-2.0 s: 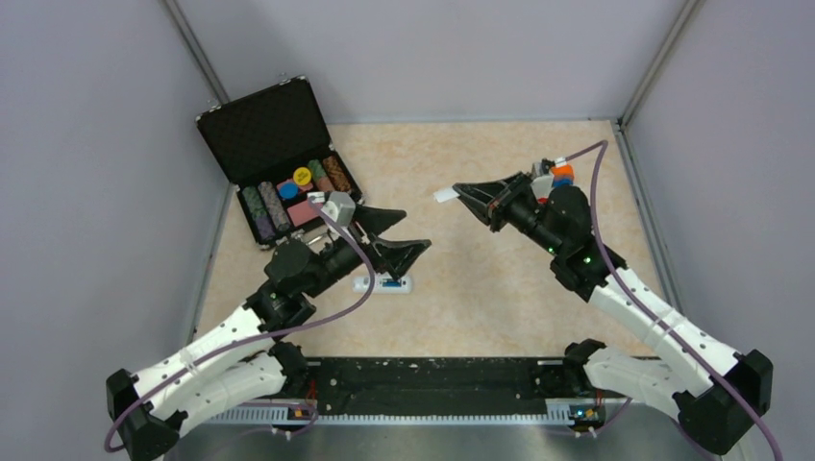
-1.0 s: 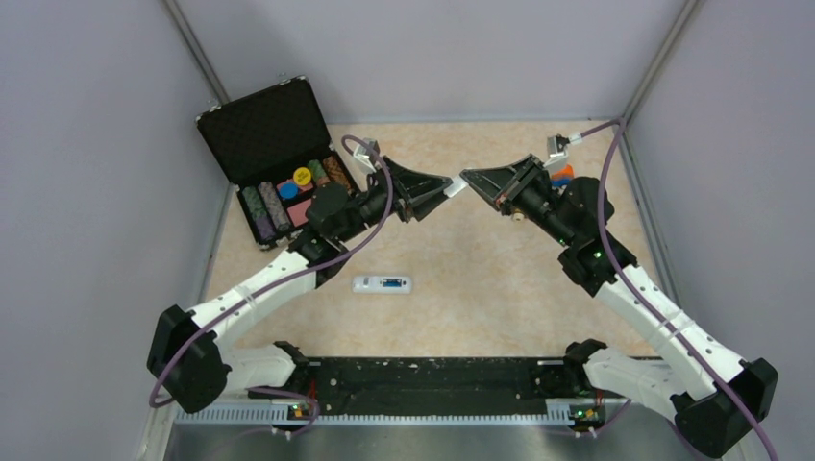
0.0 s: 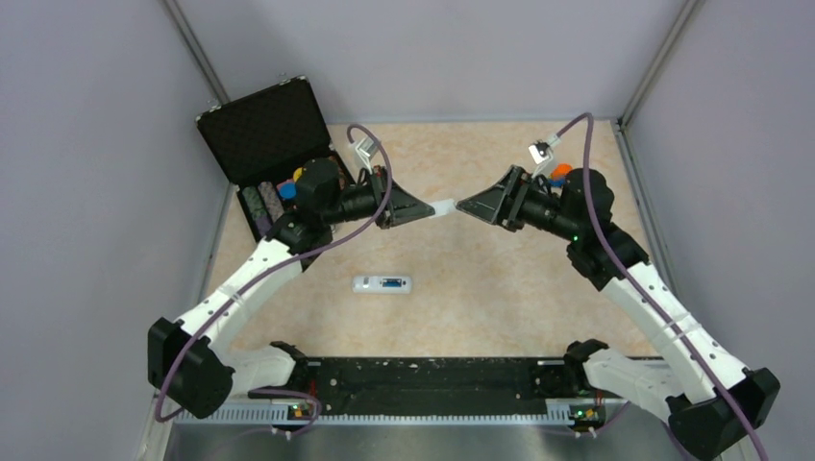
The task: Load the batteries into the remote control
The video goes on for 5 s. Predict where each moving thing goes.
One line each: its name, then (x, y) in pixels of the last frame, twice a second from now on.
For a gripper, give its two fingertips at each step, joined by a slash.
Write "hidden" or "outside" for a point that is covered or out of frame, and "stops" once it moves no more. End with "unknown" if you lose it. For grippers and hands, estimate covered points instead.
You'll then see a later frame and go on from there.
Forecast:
white battery cover: (443, 208) (440, 216) (438, 221) (435, 230) (428, 249) (413, 267) (396, 275) (391, 280) stops
robot's left gripper: (434, 210)/(434, 210) (430, 225)/(430, 225) (430, 227)/(430, 227) (429, 226)/(429, 225) (386, 231)/(401, 222) (351, 280)/(367, 271) (360, 292)/(370, 287) (362, 296)/(369, 292) (362, 295)/(369, 290) (364, 287)/(371, 282) (370, 280)/(377, 276)
robot's right gripper: (459, 203)/(471, 207) (448, 225)/(453, 226) (445, 227)/(448, 227) (445, 225)/(446, 225) (446, 235)/(447, 235) (419, 274)/(420, 275) (402, 275)/(403, 275) (398, 281)/(399, 281) stops

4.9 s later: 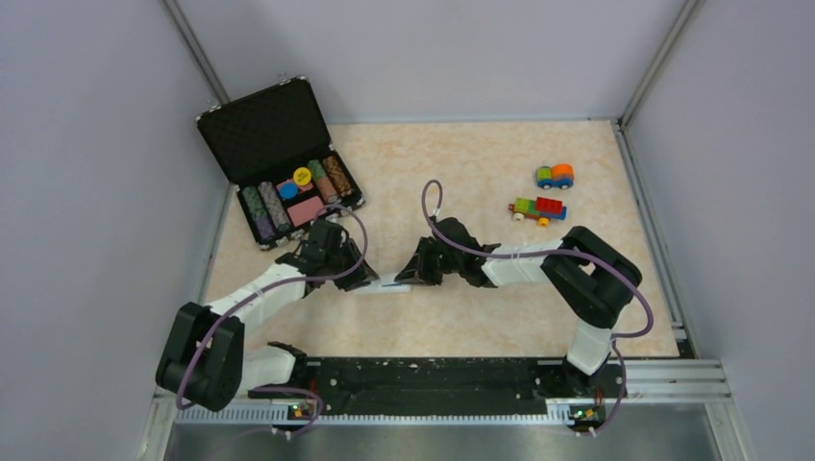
robot's right gripper: (398, 280)/(398, 281) (397, 281)/(397, 281) (398, 283)/(398, 283) (398, 283)/(399, 283) (398, 282)/(400, 282) (397, 282)/(403, 284) (394, 279)/(405, 282) (411, 285)/(419, 287) (409, 284)/(421, 286) (406, 282)/(419, 284) (405, 282)/(411, 283)

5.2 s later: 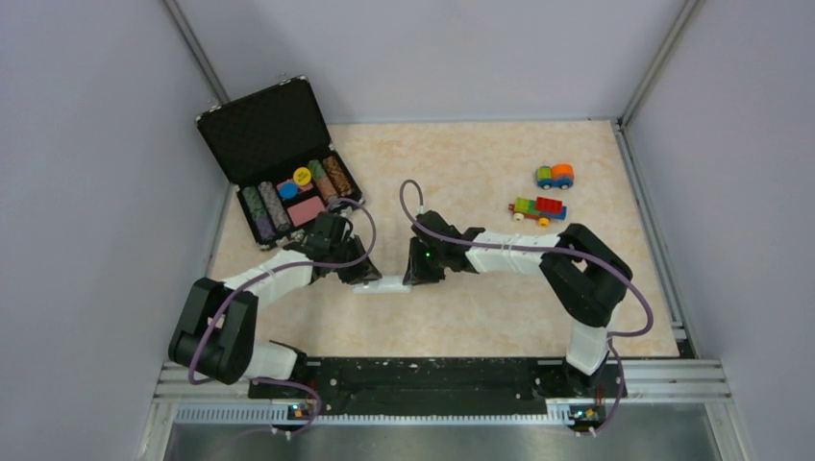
white remote control: (382, 284) (382, 284) (382, 284) (382, 284) (382, 284) (385, 283) (389, 280) (388, 278) (383, 278) (375, 278) (363, 272)
white battery cover: (393, 283) (393, 283) (393, 283) (393, 283) hidden hidden hidden (397, 284) (390, 286) (382, 288) (368, 283)
robot's left gripper: (378, 278)/(380, 276) (376, 279)/(380, 277) (349, 247)/(368, 240) (282, 254)/(314, 235) (267, 254)/(296, 230) (282, 243)/(308, 223) (333, 260)/(352, 240) (363, 275)/(378, 255) (367, 283)/(378, 268) (373, 272)/(374, 271) (356, 257)/(360, 255)
robot's right gripper: (405, 283)/(411, 283) (400, 283)/(416, 283) (400, 267)/(426, 260) (391, 283)/(404, 262) (392, 293)/(397, 277) (398, 290)/(406, 278) (406, 287)/(418, 281) (389, 285)/(402, 283) (384, 285)/(396, 285) (379, 290)/(392, 289) (388, 272)/(407, 271)

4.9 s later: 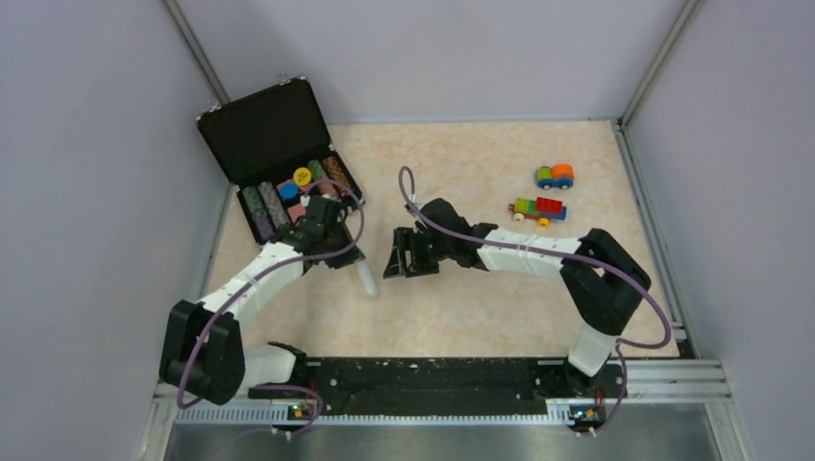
white remote control: (364, 271) (354, 277) (358, 274) (364, 272) (371, 273) (369, 274) (324, 262) (295, 249) (290, 247) stops
robot's left gripper: (357, 259)/(361, 257) (351, 270)/(356, 269) (351, 265)/(356, 265) (359, 263)/(364, 263) (364, 264)/(373, 265) (366, 265)/(369, 265) (320, 246)/(324, 244) (272, 238)/(276, 234) stops
robot's right gripper: (385, 275)/(404, 274) (404, 281)/(425, 281) (412, 276)/(433, 276) (420, 273)/(440, 275) (427, 275)/(447, 277) (429, 279)/(449, 281) (404, 285)/(415, 283) (370, 291)/(379, 282) (374, 301)/(380, 291) (371, 298)/(377, 287) (367, 301)/(371, 292)

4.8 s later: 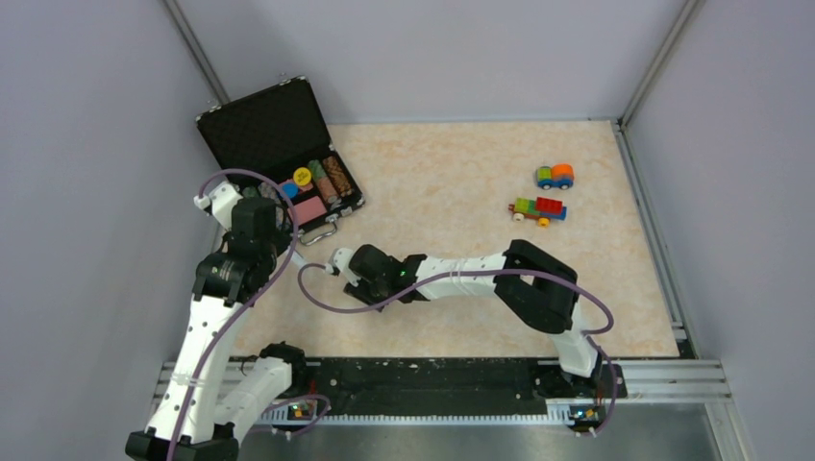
white remote control: (288, 246) (288, 246) (289, 247) (297, 251) (350, 257) (391, 251) (390, 257) (391, 271) stops
white battery cover: hidden hidden hidden hidden hidden (438, 248) (434, 252) (432, 253) (425, 247) (409, 210) (416, 204)
robot's left gripper: (271, 238)/(275, 234) (270, 238)/(275, 234) (272, 238)/(276, 234) (276, 239)/(281, 235) (337, 245)/(340, 242) (381, 243)/(384, 239) (380, 251)/(382, 247) (379, 275)/(384, 256) (365, 289)/(376, 266) (377, 245)/(393, 250) (407, 212)/(418, 251)
robot's right gripper: (368, 302)/(373, 290) (367, 300)/(370, 293) (369, 300)/(371, 295) (379, 298)/(379, 297) (418, 259)/(419, 259) (432, 242)/(433, 242) (428, 246)/(428, 246) (425, 247)/(426, 247) (418, 241)/(418, 241) (404, 205)/(404, 205) (418, 197)/(418, 197)

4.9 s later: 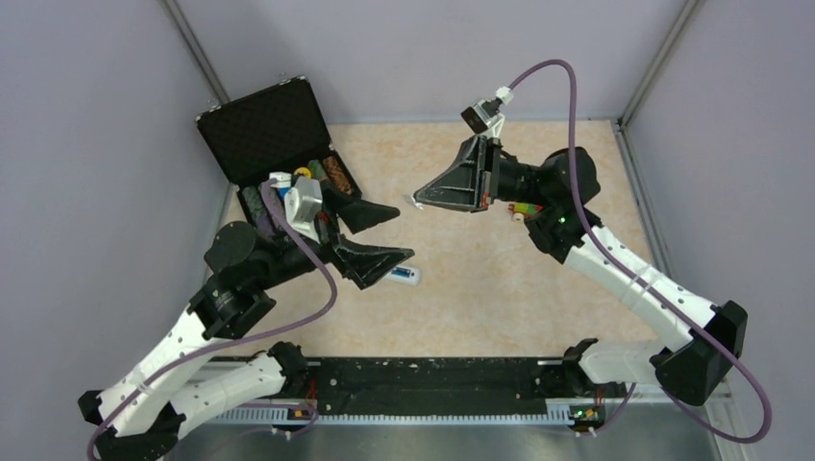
white battery cover: (414, 201) (426, 218) (428, 223) (426, 228) (424, 227) (428, 241) (430, 252) (428, 250) (427, 258) (415, 262) (406, 267)
robot's left gripper: (401, 211)/(415, 246) (422, 210)/(429, 245) (428, 220)/(428, 245) (433, 229)/(432, 235) (425, 233)/(425, 233) (428, 255)/(428, 255) (427, 265)/(427, 265) (427, 259)/(427, 259) (391, 228)/(410, 240) (348, 255)/(374, 246) (348, 259)/(367, 247)
robot's right gripper: (414, 194)/(414, 195) (429, 212)/(428, 212) (430, 217)/(430, 217) (428, 221)/(428, 221) (425, 212)/(416, 216) (424, 217)/(429, 208) (426, 233)/(431, 219) (429, 239)/(430, 234) (432, 247)/(432, 247) (421, 257)/(421, 257) (411, 263)/(411, 264)

